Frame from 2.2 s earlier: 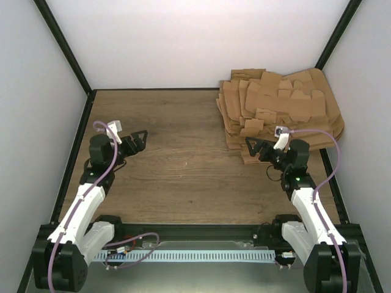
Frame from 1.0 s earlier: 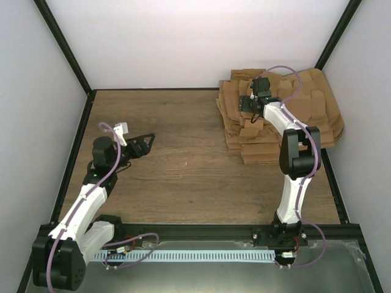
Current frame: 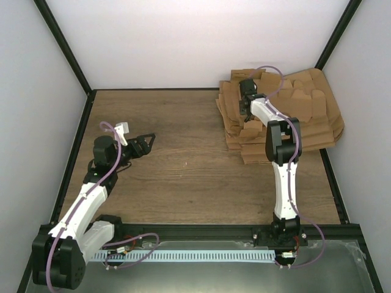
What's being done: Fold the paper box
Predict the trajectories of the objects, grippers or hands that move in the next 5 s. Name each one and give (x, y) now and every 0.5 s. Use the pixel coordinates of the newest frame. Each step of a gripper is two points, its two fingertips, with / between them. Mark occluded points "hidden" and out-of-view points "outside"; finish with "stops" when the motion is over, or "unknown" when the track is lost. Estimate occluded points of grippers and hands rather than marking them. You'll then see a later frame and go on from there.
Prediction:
brown cardboard box blank: (280, 100) (261, 90) (224, 110) (184, 150) (184, 150) (184, 149) (184, 145) (183, 148) (182, 153) (179, 141) (174, 132)
robot's left gripper: (140, 138)/(155, 135) (139, 138)/(154, 134) (141, 132)/(154, 126) (146, 157)/(158, 146) (153, 183)/(163, 170) (161, 174)/(166, 166) (160, 159)/(160, 159) (159, 159)/(159, 158) (152, 160)/(152, 160) (148, 143)/(148, 143) (148, 135)/(148, 135)
robot's right gripper: (247, 109)/(258, 107) (249, 91)/(249, 91) (195, 116)/(198, 114) (188, 156)/(203, 147) (235, 134)/(253, 134) (254, 140)/(274, 142) (255, 139)/(275, 138) (254, 136)/(275, 134) stops

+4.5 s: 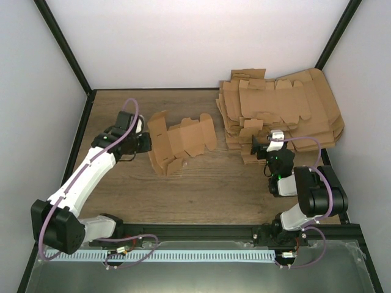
brown cardboard box blank: (178, 141) (174, 131) (170, 124) (171, 144) (177, 160) (178, 165) (167, 170) (166, 166) stops
robot's left gripper: (148, 143)/(148, 143) (149, 135)/(149, 135) (149, 127)/(149, 127) (139, 156)/(139, 156) (141, 148)/(141, 148) (148, 141)/(149, 141) (153, 137)/(153, 138) (154, 120)/(170, 136) (133, 132)/(157, 136) (118, 147)/(139, 140) (119, 160)/(137, 148)

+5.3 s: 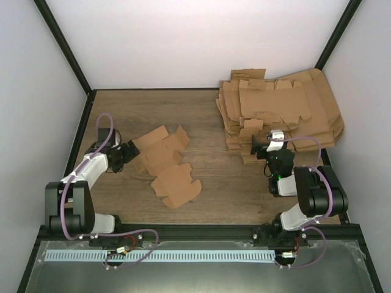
brown cardboard box blank: (166, 166) (166, 165) (173, 164) (178, 168) (181, 172) (182, 174) (183, 174) (184, 175) (185, 175) (186, 175) (191, 176)
robot's left gripper: (123, 162)/(138, 150) (128, 164)/(137, 156) (136, 154)/(136, 153) (142, 152)/(143, 152) (146, 153)/(147, 153) (149, 153)/(149, 153) (150, 153)/(150, 153) (150, 153)/(151, 153) (152, 151)/(152, 151) (154, 152)/(154, 152) (150, 154)/(161, 153)
robot's right gripper: (253, 136)/(275, 134) (253, 136)/(275, 134) (253, 136)/(275, 134) (253, 136)/(275, 134) (253, 136)/(275, 134) (253, 136)/(275, 134) (254, 134)/(276, 133) (249, 128)/(268, 130) (224, 152)/(238, 153) (214, 155)/(224, 156) (221, 149)/(221, 149)

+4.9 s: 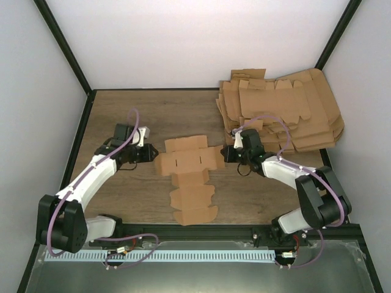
robot's left gripper: (153, 153)/(158, 153) (151, 135)/(168, 138) (164, 127)/(179, 139) (170, 130)/(182, 144) (178, 139)/(180, 142) (183, 144)/(183, 145) (183, 148)/(183, 148) (181, 148)/(181, 149) (179, 147)/(179, 148) (181, 146)/(181, 146) (186, 150)/(186, 150)
robot's right gripper: (221, 151)/(221, 151) (220, 148)/(221, 148) (218, 146)/(218, 146) (217, 143)/(218, 143) (216, 143)/(216, 143) (215, 144)/(216, 143) (213, 142)/(216, 141) (215, 142)/(223, 140) (215, 147)/(229, 143) (218, 161)/(231, 160) (216, 160)/(227, 160)

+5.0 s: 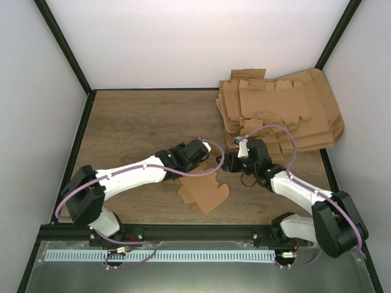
brown cardboard box blank: (193, 176) (195, 180) (196, 182) (195, 180) (194, 178) (192, 176) (198, 181) stops
robot's left gripper: (187, 151)/(187, 151) (186, 154)/(187, 154) (187, 155)/(187, 155) (190, 151)/(198, 164) (178, 116)/(197, 129) (171, 135)/(185, 143) (178, 150)/(189, 158) (184, 155)/(194, 162) (185, 158)/(195, 164) (185, 159)/(195, 166) (186, 154)/(196, 160)
robot's right gripper: (216, 159)/(227, 159) (215, 152)/(225, 150) (211, 150)/(219, 147) (214, 148)/(214, 148) (217, 149)/(217, 148) (217, 148)/(217, 148) (216, 150)/(216, 149) stops

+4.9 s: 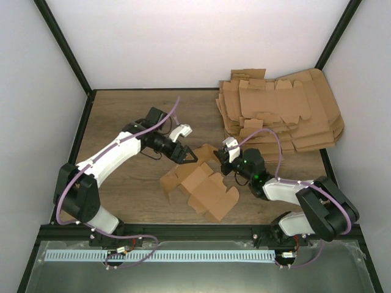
brown cardboard box blank: (199, 181) (198, 181) (197, 181) (197, 182) (200, 184) (202, 184) (209, 184) (212, 184) stops
robot's left gripper: (187, 154)/(197, 160) (174, 144)/(183, 146) (172, 153)/(180, 153) (179, 160)/(187, 162) (181, 163)/(187, 165) (182, 167)/(189, 170) (186, 168)/(196, 173) (190, 168)/(202, 173) stops

